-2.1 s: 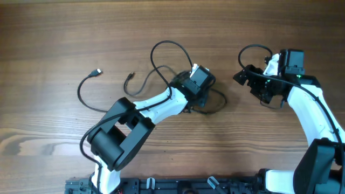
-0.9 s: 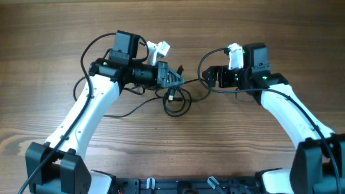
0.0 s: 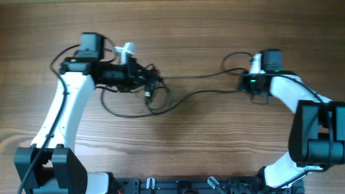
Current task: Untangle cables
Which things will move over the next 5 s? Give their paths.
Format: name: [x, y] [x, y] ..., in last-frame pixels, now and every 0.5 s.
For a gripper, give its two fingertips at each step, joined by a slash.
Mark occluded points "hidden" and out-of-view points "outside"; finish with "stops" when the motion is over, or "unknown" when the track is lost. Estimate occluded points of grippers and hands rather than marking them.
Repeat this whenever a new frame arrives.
thick black cable: [177, 93] [222, 86] [229, 82] [229, 82] [234, 82] [260, 80] [286, 78] [301, 78] stops
coiled thin black cable: [157, 97] [109, 99] [109, 97] [108, 96] [108, 96] [114, 95] [120, 94] [134, 92] [155, 95] [162, 99] [162, 99]
thin black cable: [143, 89] [109, 88] [111, 86] [112, 85] [113, 84] [118, 84] [123, 83] [135, 81] [148, 80] stops
robot's left gripper: [156, 77]/[156, 77] [113, 77]/[113, 77] [118, 79]/[118, 79] [117, 80]/[117, 80] [116, 80]/[116, 80] [119, 81]/[119, 80] [128, 79]/[128, 79] [140, 79]/[141, 79] [135, 81]/[152, 76] [133, 86]/[148, 81] [124, 93]/[134, 90]
robot's right gripper: [242, 86]/[242, 86] [281, 87]/[283, 90] [268, 58]/[288, 74] [200, 81]/[222, 88] [203, 90]/[207, 91] [235, 87]/[236, 88] [306, 81]/[306, 81] [320, 84]/[330, 106] [296, 83]/[311, 106] [227, 80]/[250, 90] [184, 85]/[208, 87]

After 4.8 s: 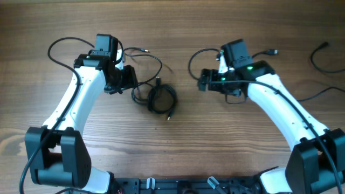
coiled thin black cable: [162, 99] [162, 99] [162, 99] [167, 100] [167, 101] [167, 102] [167, 103] [167, 103] [167, 103] [164, 103] [151, 101]
thin black cable: [148, 81] [148, 81] [148, 81] [152, 80] [153, 80] [153, 81] [154, 82] [154, 82] [148, 83] [132, 85] [114, 86]
robot's left gripper: [124, 86]/[137, 83] [128, 96]/[133, 94] [131, 93]/[133, 92] [132, 93]/[132, 93] [138, 94]/[141, 93] [140, 96]/[146, 93] [143, 97]/[147, 96] [144, 101]/[147, 100] [138, 90]/[138, 89] [106, 75]/[106, 75] [69, 78]/[69, 78]
robot's right gripper: [198, 84]/[222, 87] [172, 82]/[195, 83] [171, 96]/[188, 97] [180, 109]/[180, 109] [181, 114]/[181, 114] [179, 113]/[180, 114] [179, 113]/[179, 113] stops

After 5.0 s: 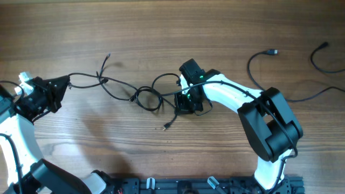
coiled thin black cable: [151, 101] [151, 101] [115, 109] [125, 108] [146, 105] [157, 102] [170, 96] [183, 91] [200, 93] [201, 93] [198, 93]
thin black cable: [114, 86] [113, 89] [99, 95] [115, 92] [136, 88] [139, 91] [137, 95] [136, 99] [164, 103] [170, 103] [169, 103]
robot's left gripper: [69, 78]/[69, 78] [72, 88]/[72, 88] [55, 99]/[55, 99] [106, 81]/[106, 81] [129, 81]/[129, 81] [130, 83]/[130, 83] [102, 100]/[102, 100] [99, 106]/[100, 106] [82, 94]/[80, 79] [121, 100]/[131, 86] [163, 92]/[165, 92]
robot's right gripper: [177, 113]/[177, 113] [177, 112]/[178, 112] [226, 95]/[226, 95] [194, 101]/[199, 102] [163, 101]/[174, 100] [173, 99]/[173, 99] [205, 92]/[205, 92] [228, 91]/[228, 91] [234, 90]/[234, 90] [225, 88]/[227, 88] [223, 95]/[227, 96]

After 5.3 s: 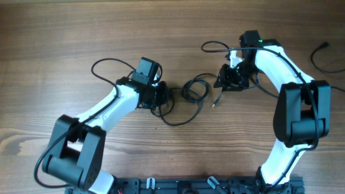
coiled thin black cable: [197, 93] [188, 92] [181, 92] [170, 93] [167, 93] stops
thin black cable: [169, 103] [164, 105] [154, 105] [150, 105] [147, 105] [142, 105] stops
robot's left gripper: [167, 99]/[168, 99] [161, 108]/[162, 108] [135, 109]/[136, 109] [137, 104]/[138, 103] [133, 104]/[139, 101] [128, 105]/[134, 102] [127, 105]/[131, 103] [127, 106]/[130, 105] [127, 106]/[130, 105] [124, 110]/[124, 110] [122, 116]/[122, 116]
robot's right gripper: [215, 87]/[223, 89] [206, 89]/[216, 90] [206, 87]/[218, 89] [176, 91]/[189, 89] [175, 82]/[195, 82] [155, 89]/[162, 86] [157, 86]/[160, 85] [154, 87]/[157, 87] [154, 89]/[159, 89] [152, 85]/[159, 86] [157, 81]/[166, 83]

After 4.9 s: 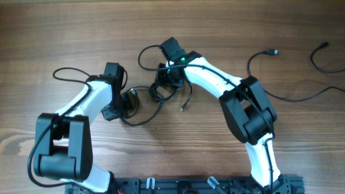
coiled thin black cable: [167, 93] [165, 93] [164, 94] [164, 97] [166, 93] [169, 88] [170, 86] [171, 84] [172, 85] stops
robot's right gripper: [156, 80]/[165, 83] [155, 88]/[162, 89] [151, 91]/[158, 92] [156, 90]/[160, 89] [162, 89]/[162, 89] [165, 75]/[165, 75] [176, 65]/[176, 65] [194, 66]/[195, 66] [209, 76]/[209, 76] [211, 79]/[214, 79] [205, 80]/[219, 77]

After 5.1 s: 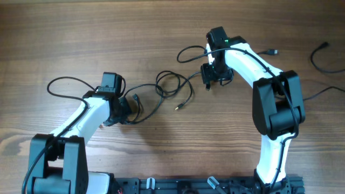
coiled thin black cable: [172, 87] [171, 88] [171, 89] [170, 90] [169, 92] [169, 93] [167, 93] [182, 88] [228, 78] [231, 73] [206, 72]
thin black cable: [142, 102] [142, 102] [141, 102] [141, 102] [141, 102] [141, 102] [140, 100] [158, 83] [206, 68] [208, 74] [188, 71]
robot's left gripper: [122, 116]/[122, 116] [122, 116]/[122, 116] [122, 115]/[122, 115] [122, 115]/[122, 114] [122, 114]/[122, 114] [122, 115]/[122, 115] [122, 114]/[122, 114] [122, 114]/[122, 114] [109, 116]/[109, 116] [127, 109]/[135, 104] [159, 109]/[173, 103]
robot's right gripper: [205, 81]/[220, 79] [198, 81]/[215, 76] [183, 71]/[198, 64] [173, 76]/[186, 69] [154, 93]/[162, 82] [163, 96]/[167, 89] [157, 85]/[157, 85] [204, 45]/[204, 45] [263, 42]/[263, 42] [244, 68]/[244, 68] [210, 55]/[210, 55]

